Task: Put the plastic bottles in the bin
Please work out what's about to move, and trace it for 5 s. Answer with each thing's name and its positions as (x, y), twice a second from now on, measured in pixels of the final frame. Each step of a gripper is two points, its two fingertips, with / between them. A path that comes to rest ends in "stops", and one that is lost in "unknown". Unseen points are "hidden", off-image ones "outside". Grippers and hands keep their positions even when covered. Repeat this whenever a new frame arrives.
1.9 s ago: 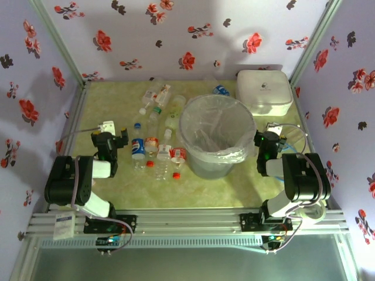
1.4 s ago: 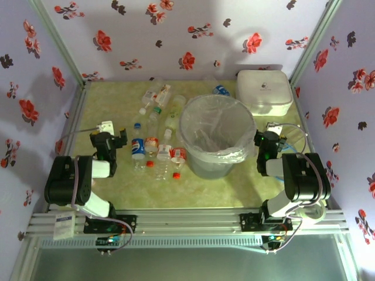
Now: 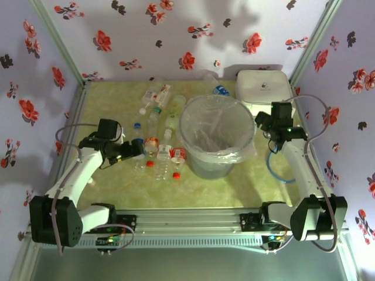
blue-label Pepsi bottle: (138, 148) (138, 147) (137, 133) (146, 92) (167, 95) (171, 93) (196, 76) (219, 100) (212, 133) (211, 137) (212, 138)
orange-label bottle with red cap: (152, 140) (152, 140) (152, 140) (152, 140) (152, 140) (152, 140) (152, 140) (152, 140) (152, 140) (151, 140) (148, 133)
robot's left gripper: (123, 157)/(141, 151) (131, 168)/(145, 162) (128, 155)/(139, 152) (143, 114)/(154, 114) (160, 116)/(170, 119) (160, 114)/(173, 118) (132, 121)/(149, 118) (140, 141)/(154, 136) (142, 147)/(156, 144) (144, 153)/(157, 150) (147, 151)/(155, 150)
robot's right gripper: (262, 120)/(282, 130) (259, 107)/(279, 118) (253, 91)/(272, 100) (194, 76)/(211, 77) (167, 71)/(183, 72) (169, 72)/(176, 73) (203, 39)/(212, 39) (209, 87)/(219, 84) (204, 111)/(220, 108) (220, 94)/(241, 90) (227, 98)/(247, 98)

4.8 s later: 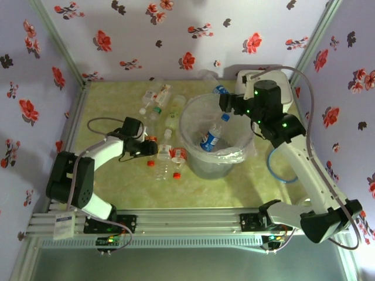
orange-label bottle with red cap: (150, 139) (145, 121) (171, 105) (174, 106) (185, 94) (211, 78) (227, 115) (222, 138) (226, 142) stops
robot's left gripper: (147, 153)/(156, 151) (142, 138)/(149, 137) (165, 122)/(171, 125) (168, 123)/(174, 125) (163, 118)/(179, 125) (152, 132)/(170, 137) (150, 159)/(167, 161) (152, 164)/(167, 165) (155, 163)/(167, 165) (154, 164)/(170, 165) (155, 164)/(167, 166)
robot's right gripper: (224, 96)/(245, 95) (219, 96)/(238, 97) (185, 76)/(200, 76) (172, 79)/(183, 79) (178, 66)/(188, 65) (220, 44)/(233, 42) (225, 90)/(239, 88) (220, 110)/(235, 110) (226, 92)/(246, 92) stops

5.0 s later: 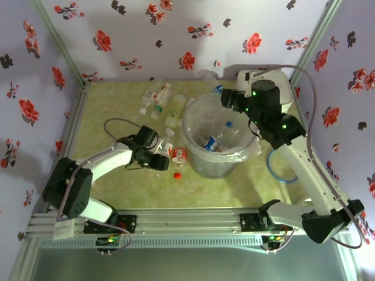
clear bottle with white cap: (163, 153) (161, 121) (160, 102) (162, 102) (165, 102) (169, 97) (213, 73) (220, 102) (213, 127) (213, 137) (214, 139)
robot's left gripper: (155, 164)/(167, 166) (153, 134)/(165, 138) (155, 113)/(168, 118) (160, 114)/(172, 119) (163, 116)/(174, 121) (158, 113)/(176, 121) (152, 124)/(170, 129) (156, 143)/(172, 145) (163, 153)/(177, 155) (167, 150)/(180, 152) (167, 153)/(178, 155)
robot's right gripper: (227, 91)/(247, 92) (200, 71)/(218, 70) (165, 75)/(180, 74) (161, 75)/(175, 74) (158, 78)/(166, 78) (164, 74)/(169, 73) (223, 34)/(229, 35) (233, 75)/(239, 77) (221, 95)/(231, 99) (241, 90)/(255, 94) (243, 91)/(258, 95)

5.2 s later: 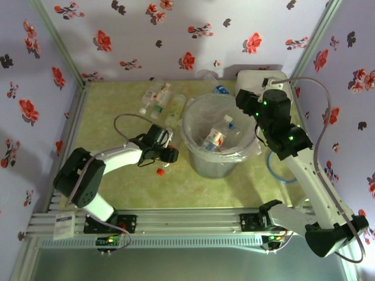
clear bottle with white cap: (214, 139) (214, 139) (214, 139) (214, 139) (214, 139) (214, 139) (209, 137) (204, 135) (203, 134) (206, 134) (208, 133)
red-label cola bottle: (172, 152) (151, 128) (153, 119) (160, 113) (167, 108) (221, 82) (227, 111) (220, 137) (217, 147) (219, 152) (220, 154)
robot's left gripper: (166, 153)/(176, 155) (147, 135)/(157, 136) (152, 115)/(161, 117) (162, 115)/(170, 118) (161, 112)/(174, 118) (153, 111)/(170, 115) (172, 108)/(186, 113) (183, 111)/(197, 119) (184, 110)/(199, 118) (183, 111)/(198, 119) (170, 101)/(186, 109)
robot's right gripper: (243, 92)/(258, 96) (233, 84)/(249, 88) (175, 80)/(194, 81) (164, 83)/(177, 85) (168, 81)/(177, 81) (230, 47)/(242, 49) (241, 85)/(253, 86) (226, 115)/(236, 117) (226, 102)/(245, 108) (229, 102)/(236, 104) (230, 100)/(243, 104)

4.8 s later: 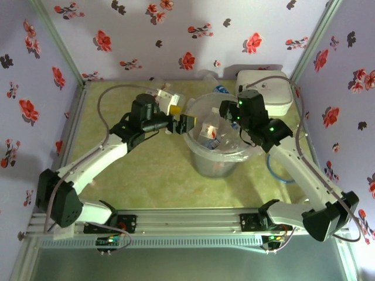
clear bottle with white cap: (151, 96) (151, 96) (151, 96) (151, 96) (150, 96) (148, 96) (147, 101) (146, 102) (152, 100) (159, 97) (177, 101)
robot's left gripper: (180, 109)/(195, 118) (138, 91)/(156, 90) (135, 103)/(148, 98) (138, 106)/(153, 104) (141, 111)/(150, 109) (139, 109)/(144, 108) (136, 113)/(147, 112) (138, 106)/(150, 106) (138, 111)/(147, 110) (152, 106)/(161, 109) (168, 111)/(176, 116)
robot's right gripper: (225, 105)/(236, 107) (243, 101)/(258, 106) (248, 104)/(263, 110) (251, 105)/(266, 112) (252, 108)/(266, 114) (252, 108)/(266, 115) (250, 109)/(263, 115) (248, 108)/(261, 114) (248, 106)/(262, 112) (212, 92)/(228, 94) (188, 85)/(206, 87)

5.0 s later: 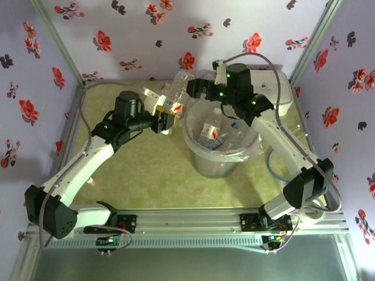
clear bottle with white cap: (209, 133) (209, 133) (209, 133) (209, 134) (207, 135) (204, 136) (206, 136) (207, 136) (205, 137) (202, 137) (200, 137)
clear bottle with white cap: (177, 101) (180, 102) (192, 95) (228, 79) (219, 105) (210, 132) (212, 133) (213, 132) (213, 133) (215, 137) (216, 139)
robot's left gripper: (168, 111)/(176, 116) (171, 112)/(178, 117) (165, 107)/(181, 119) (161, 102)/(178, 113) (176, 104)/(191, 114) (181, 104)/(195, 113) stops
robot's right gripper: (188, 85)/(206, 87) (181, 79)/(193, 81) (194, 72)/(202, 73) (249, 58)/(260, 58) (226, 90)/(236, 90) (209, 110)/(219, 110) (213, 110)/(229, 111) (226, 96)/(241, 95) (215, 97)/(221, 96) (207, 117)/(211, 117) (204, 116)/(214, 116)

